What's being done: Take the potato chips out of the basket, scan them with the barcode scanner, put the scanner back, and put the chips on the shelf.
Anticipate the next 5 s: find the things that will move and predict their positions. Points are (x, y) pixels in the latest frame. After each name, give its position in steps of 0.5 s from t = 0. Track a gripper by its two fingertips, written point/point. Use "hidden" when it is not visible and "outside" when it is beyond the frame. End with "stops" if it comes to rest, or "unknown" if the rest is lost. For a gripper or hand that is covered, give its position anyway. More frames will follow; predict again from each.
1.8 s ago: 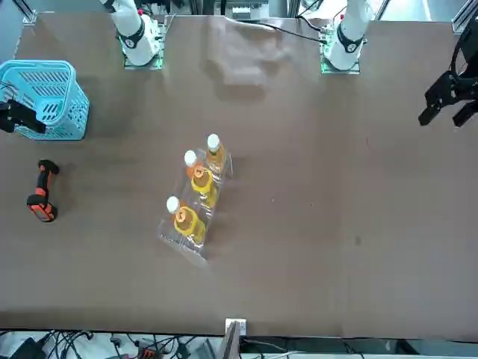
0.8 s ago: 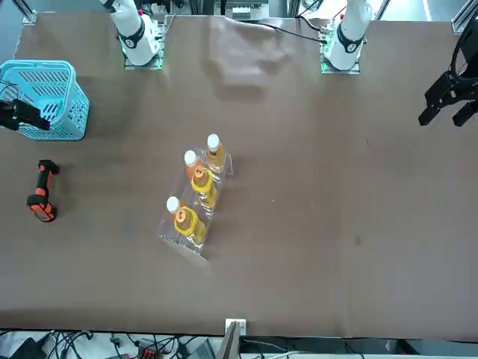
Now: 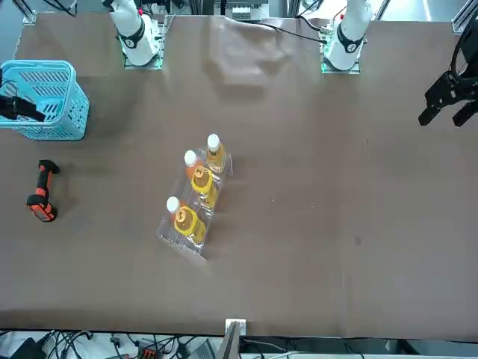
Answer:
left gripper: (43, 120)/(45, 116) (46, 95)/(42, 81) (43, 92)/(39, 76) (52, 95)/(48, 80) (58, 96)/(55, 82) (58, 96)/(55, 83) (60, 100)/(58, 86) (61, 102)/(60, 89) (62, 103)/(62, 91) stops

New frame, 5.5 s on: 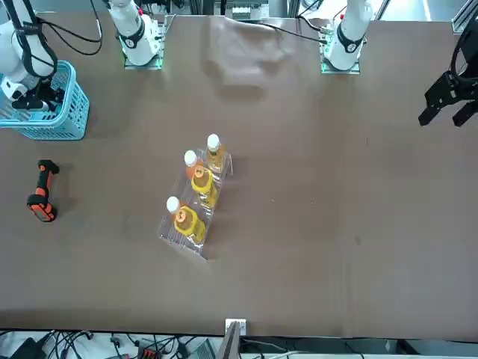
teal chip bag: (51, 114) (51, 114) (51, 114) (51, 114) (51, 114) (51, 114) (51, 114) (52, 113) (51, 110) (49, 107) (43, 103)
left gripper: (61, 105)/(63, 93) (61, 105)/(63, 93) (60, 107)/(63, 93) (60, 107)/(63, 94) (60, 107)/(63, 96) (60, 106)/(62, 99) (60, 106)/(62, 101) (60, 107)/(61, 101) (60, 106)/(59, 100) (58, 101)/(57, 96) (52, 94)/(50, 89)

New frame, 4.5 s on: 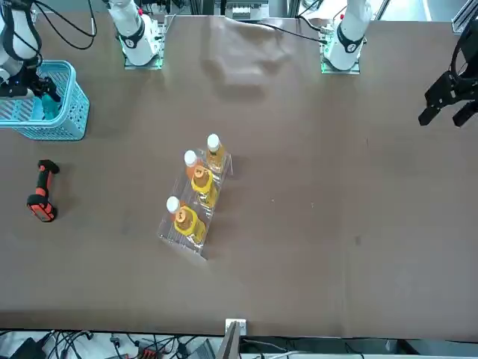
teal chip bag: (49, 107) (43, 103) (31, 98) (22, 100) (41, 126) (69, 155) (90, 176) (105, 183) (110, 183) (112, 182) (114, 181)
left gripper: (58, 101)/(57, 96) (52, 94)/(50, 89) (41, 87)/(38, 82) (31, 87)/(29, 81) (51, 111)/(49, 105) (78, 140)/(76, 134) (98, 163)/(96, 157) (112, 171)/(111, 165) (117, 171)/(116, 165) (120, 169)/(120, 164) (122, 169)/(122, 164)

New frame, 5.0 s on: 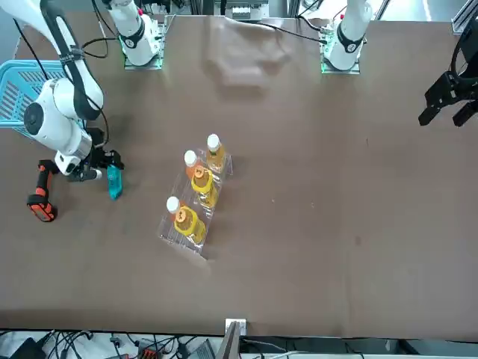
left gripper: (122, 169)/(122, 164) (125, 168)/(125, 163) (127, 168)/(128, 163) (128, 168)/(129, 162) (128, 168)/(126, 159) (116, 171)/(114, 159) (90, 176)/(88, 161) (68, 177)/(67, 163) (55, 176)/(55, 165) (55, 179)/(57, 167) (55, 181)/(59, 169)

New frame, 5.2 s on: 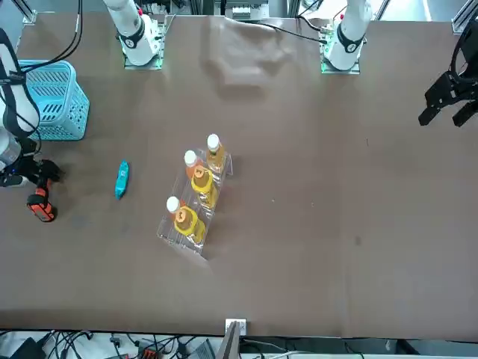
orange and black barcode scanner: (43, 192) (43, 192) (42, 192) (42, 192) (40, 191) (38, 191) (35, 190) (37, 186) (46, 181) (62, 179) (81, 179)
left gripper: (55, 182)/(60, 170) (55, 182)/(59, 171) (55, 182)/(58, 171) (54, 182)/(56, 171) (52, 181)/(54, 170) (49, 181)/(49, 170) (45, 180)/(45, 168) (47, 176)/(47, 164) (55, 169)/(56, 157) (71, 168)/(72, 156) (92, 168)/(94, 157)

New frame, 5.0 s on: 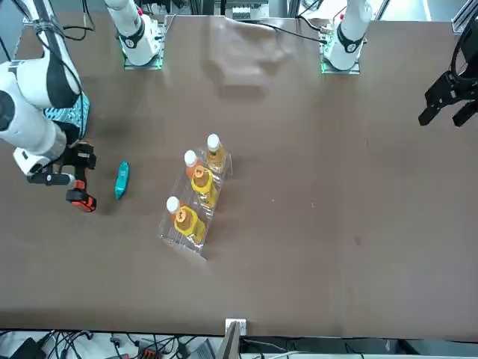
orange and black barcode scanner: (81, 179) (105, 172) (118, 162) (123, 156) (126, 153) (126, 152) (125, 150) (125, 151) (124, 153) (114, 158) (83, 169)
left gripper: (92, 168)/(94, 157) (115, 162)/(119, 153) (129, 153)/(134, 145) (135, 148)/(140, 141) (138, 144)/(144, 138) (138, 143)/(144, 136) (137, 142)/(143, 135) (137, 143)/(143, 136) (136, 145)/(142, 138) (126, 150)/(132, 142) (93, 159)/(97, 149)

